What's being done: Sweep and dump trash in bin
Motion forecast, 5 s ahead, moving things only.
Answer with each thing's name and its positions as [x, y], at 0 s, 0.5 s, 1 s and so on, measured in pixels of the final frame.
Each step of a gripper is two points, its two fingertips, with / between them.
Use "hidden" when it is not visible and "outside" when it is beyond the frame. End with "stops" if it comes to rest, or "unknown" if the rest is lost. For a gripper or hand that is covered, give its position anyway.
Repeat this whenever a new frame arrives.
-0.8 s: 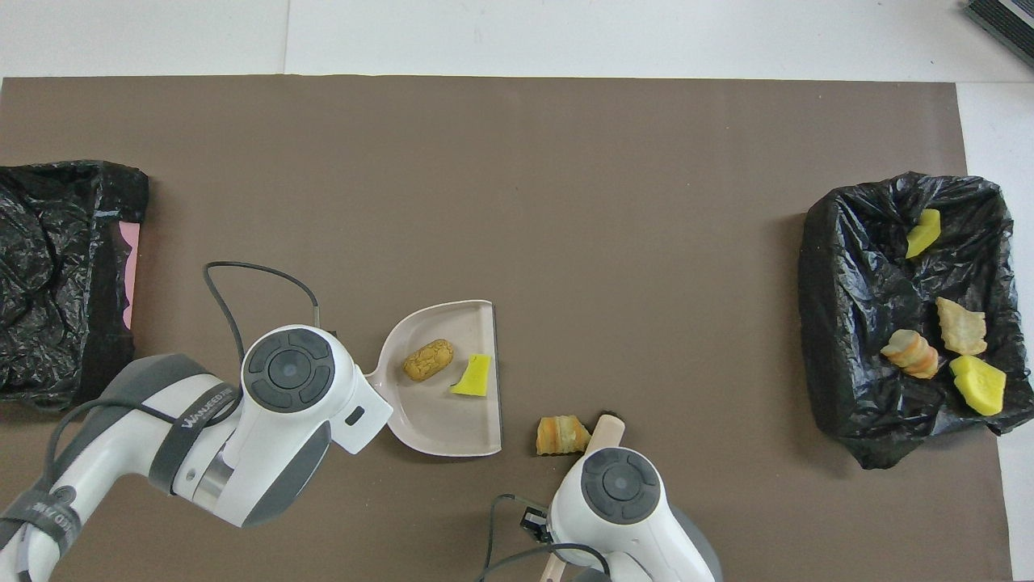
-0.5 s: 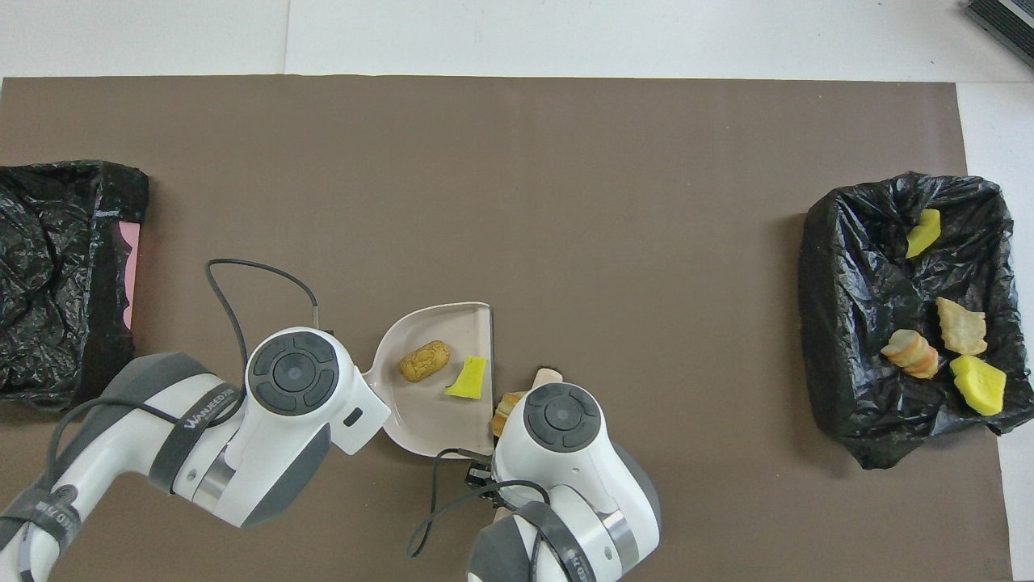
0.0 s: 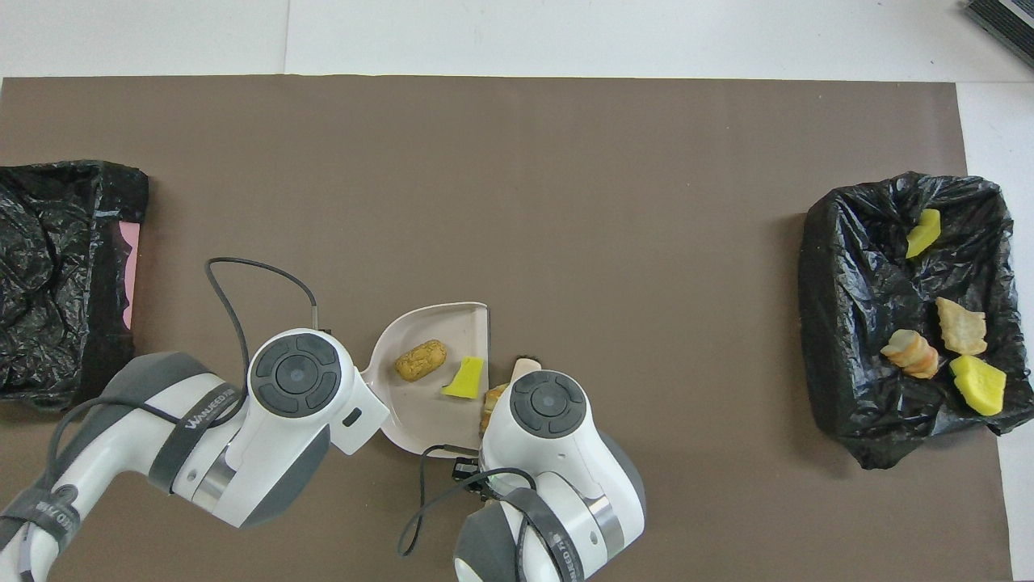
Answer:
beige dustpan: [418, 380] [400, 364] [295, 312] [102, 288] [60, 285] [18, 287] hidden hidden hidden [80, 257] [194, 236]
beige hand brush: [501, 441] [498, 394] hidden [460, 495] stops
brown nugget: [420, 359] [392, 332] [278, 281] [84, 262] [34, 260] hidden [55, 223] [54, 215] [53, 207] hidden [53, 207]
yellow-green sponge piece: [464, 378] [405, 353] [298, 302] [113, 284] [65, 283] hidden [8, 267] [5, 263] [3, 260] hidden hidden
striped croissant piece: [499, 409] [406, 392] [304, 344] [128, 328] [81, 325] hidden [7, 315] [4, 309] [2, 304] hidden hidden
robot's left gripper: [318, 392]/[318, 371] [301, 384]/[300, 363] [173, 348]/[168, 327] outside outside outside outside outside outside [0, 331]/outside [214, 328]/[191, 318]
robot's right gripper: [485, 465]/[467, 463] [511, 454]/[493, 453] [499, 515]/[481, 516] [479, 555]/[462, 556] [479, 550]/[450, 552] [504, 512]/[434, 511] [621, 426]/[545, 425] [769, 328]/[690, 343] [903, 282]/[817, 287] [968, 272]/[873, 273] [990, 274]/[894, 268]

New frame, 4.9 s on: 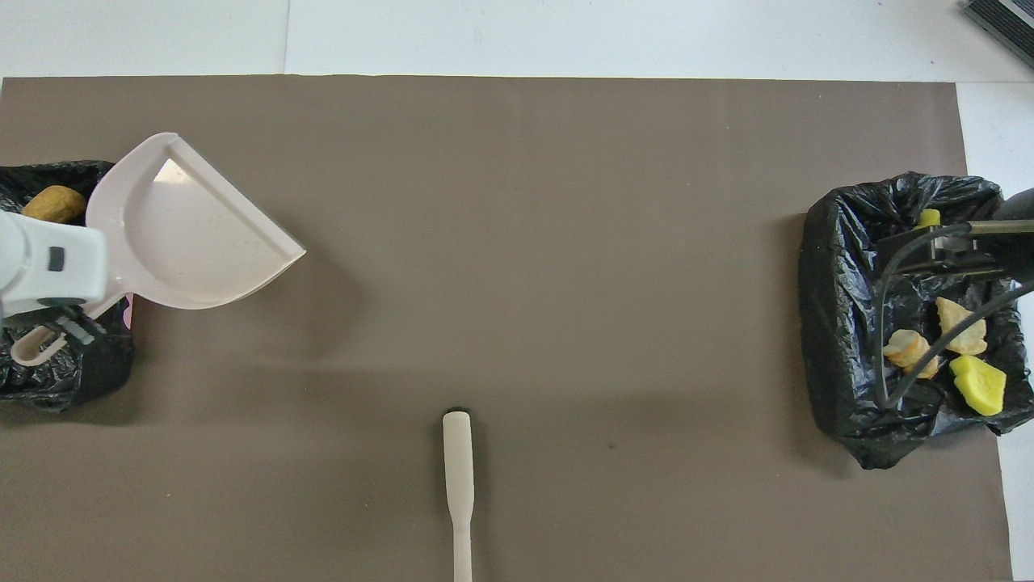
beige dustpan: [171, 238] [307, 225] [431, 215] [444, 227] [456, 239] [467, 250] [470, 256] stops
robot's left gripper: [190, 327]/[167, 316] [334, 312]/[311, 307] [430, 303]/[408, 301] [450, 308]/[429, 308] [470, 330]/[450, 329] [483, 333]/[447, 332] [436, 288]/[371, 287] [248, 282]/[171, 275] [121, 275]/[33, 270] [73, 278]/outside [79, 287]/outside

